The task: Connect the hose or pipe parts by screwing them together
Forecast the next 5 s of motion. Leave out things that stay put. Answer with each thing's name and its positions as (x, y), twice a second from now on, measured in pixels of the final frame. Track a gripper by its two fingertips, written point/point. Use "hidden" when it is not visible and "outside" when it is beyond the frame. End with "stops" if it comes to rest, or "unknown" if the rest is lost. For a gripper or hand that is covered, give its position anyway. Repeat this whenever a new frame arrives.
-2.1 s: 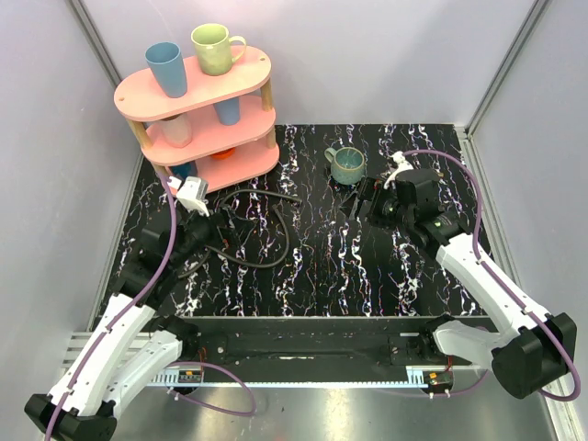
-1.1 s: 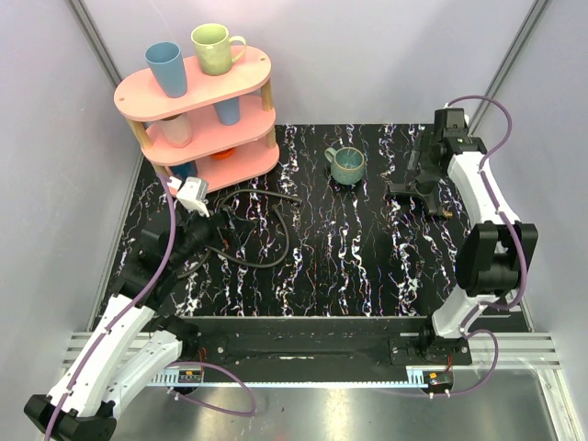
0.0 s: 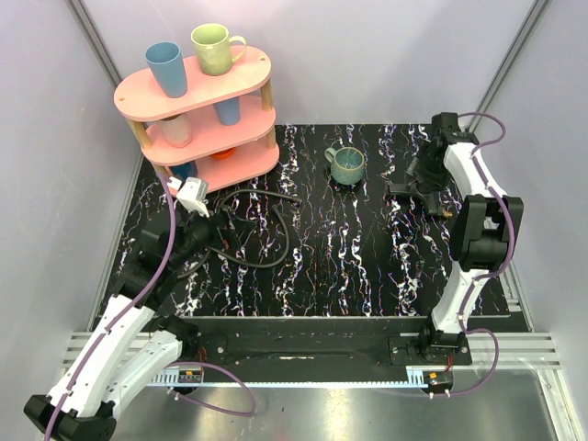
right gripper: (409, 173)/(420, 182) (407, 178)/(418, 187) (404, 183)/(416, 194) (461, 156)/(473, 168) (447, 175)/(458, 191) (436, 187)/(447, 205) (425, 197)/(433, 217) (414, 187)/(420, 210) (408, 186)/(409, 207) (400, 186)/(403, 206) (398, 186)/(401, 205)

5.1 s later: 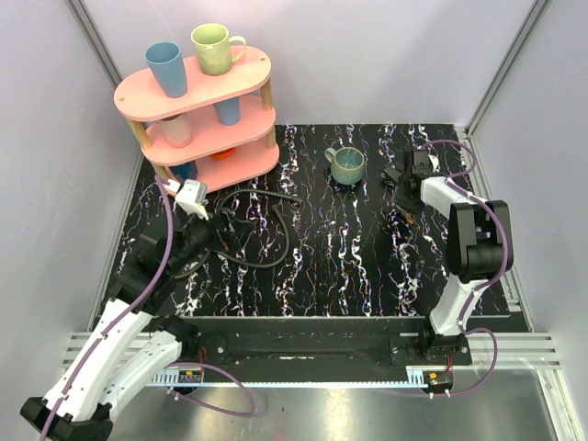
dark grey faucet with brass fittings: (408, 192) (389, 210) (376, 222) (373, 221) (369, 219) (362, 223) (324, 247) (317, 258) stops
left gripper: (254, 223)/(243, 247) (254, 223)/(243, 247) (250, 222)/(239, 246) (246, 220)/(236, 245) (245, 220)/(235, 244) (245, 220)/(235, 244) (242, 214)/(232, 233) (256, 192)/(240, 199) (296, 170)/(280, 178) (304, 184)/(292, 192) (301, 192)/(291, 201)
right gripper: (398, 186)/(401, 205) (376, 205)/(380, 225) (358, 219)/(363, 238) (352, 215)/(361, 234) (348, 209)/(360, 229) (345, 215)/(355, 234) (311, 244)/(319, 268) (313, 259)/(320, 287) (336, 243)/(337, 275) (350, 241)/(349, 273) (355, 239)/(352, 272)

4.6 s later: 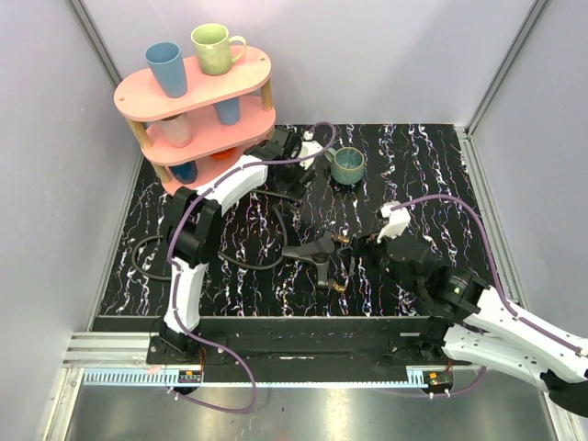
dark flexible hose: (220, 236) (220, 236) (221, 237) (221, 239) (218, 238) (214, 240) (213, 245) (212, 248) (211, 251) stops
left gripper: (303, 190)/(292, 198) (300, 193)/(291, 202) (296, 197)/(290, 206) (294, 202)/(289, 208) (285, 187)/(281, 193) (276, 182)/(273, 188) (268, 186)/(265, 192) (259, 189)/(255, 196) (253, 202)/(249, 208) (254, 212)/(251, 217) (259, 217)/(256, 222)
right gripper: (353, 241)/(351, 273) (356, 239)/(353, 271) (357, 237)/(353, 269) (358, 235)/(352, 268) (332, 222)/(333, 252) (288, 211)/(298, 236) (266, 212)/(280, 233) (256, 212)/(269, 228) (256, 215)/(267, 229) (259, 220)/(269, 234) (259, 222)/(270, 236)

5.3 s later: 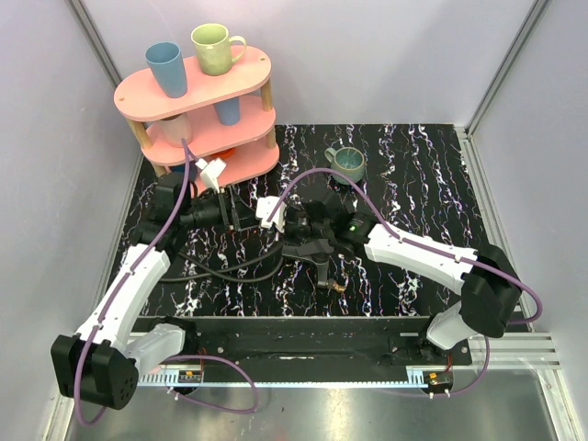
left gripper: (262, 220)/(260, 225) (264, 221)/(262, 226) (262, 221)/(260, 226) (258, 218)/(256, 223) (258, 215)/(256, 220) (265, 217)/(263, 223) (266, 216)/(265, 222) (261, 218)/(259, 223) (253, 218)/(251, 223) (247, 218)/(245, 223) (247, 225)/(245, 230)

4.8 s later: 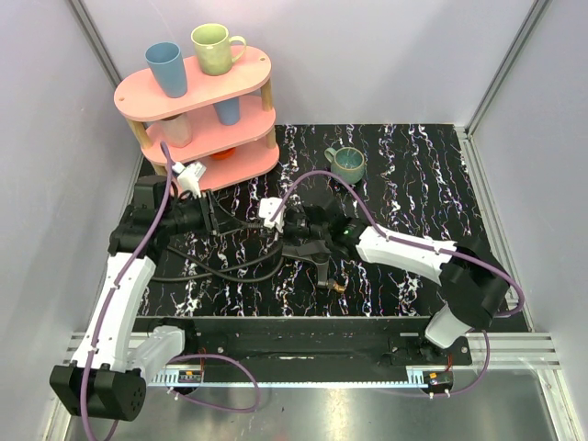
dark flexible hose: (211, 255) (211, 255) (211, 255) (211, 255) (211, 255) (211, 255) (212, 253) (212, 250) (224, 242) (237, 238) (248, 234)
left gripper: (248, 223)/(246, 228) (245, 228)/(244, 232) (249, 227)/(247, 232) (251, 227)/(249, 231) (251, 226)/(249, 231) (251, 225)/(249, 230) (249, 225)/(247, 231) (246, 225)/(244, 233) (265, 229)/(262, 239) (290, 235)/(286, 246) (314, 242)/(310, 253)
right gripper: (254, 223)/(263, 236) (258, 219)/(255, 241) (249, 220)/(248, 240) (244, 222)/(245, 239) (246, 224)/(245, 238) (248, 226)/(246, 237) (248, 219)/(247, 228) (248, 206)/(249, 215) (280, 189)/(282, 197) (316, 182)/(319, 191) (345, 179)/(349, 188)

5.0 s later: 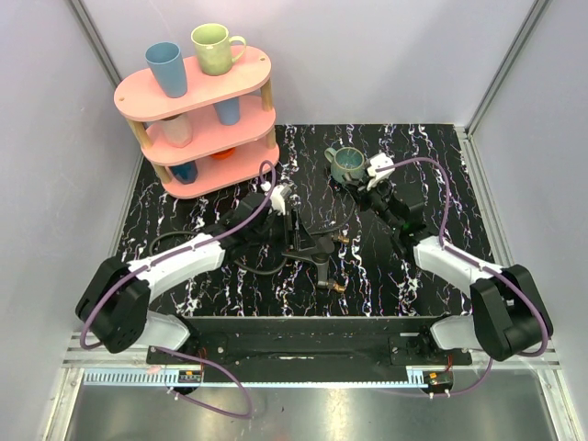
dark grey faucet with brass fittings: (317, 258) (301, 258) (285, 255) stops
dark flexible hose: (248, 234) (245, 235) (241, 233) (242, 227) (244, 222) (245, 227) stops
left gripper: (314, 242)/(310, 253) (296, 242)/(291, 252) (281, 240)/(275, 249) (278, 229)/(269, 241) (278, 219)/(266, 231) (289, 215)/(276, 221) (298, 232)/(283, 235) (297, 234)/(285, 236) (295, 230)/(284, 232) (292, 225)/(283, 227) (296, 233)/(286, 235)
right gripper: (345, 179)/(349, 188) (347, 184)/(350, 193) (346, 184)/(350, 192) (341, 166)/(344, 175) (339, 155)/(342, 164) (346, 178)/(349, 187) (347, 184)/(351, 192) stops

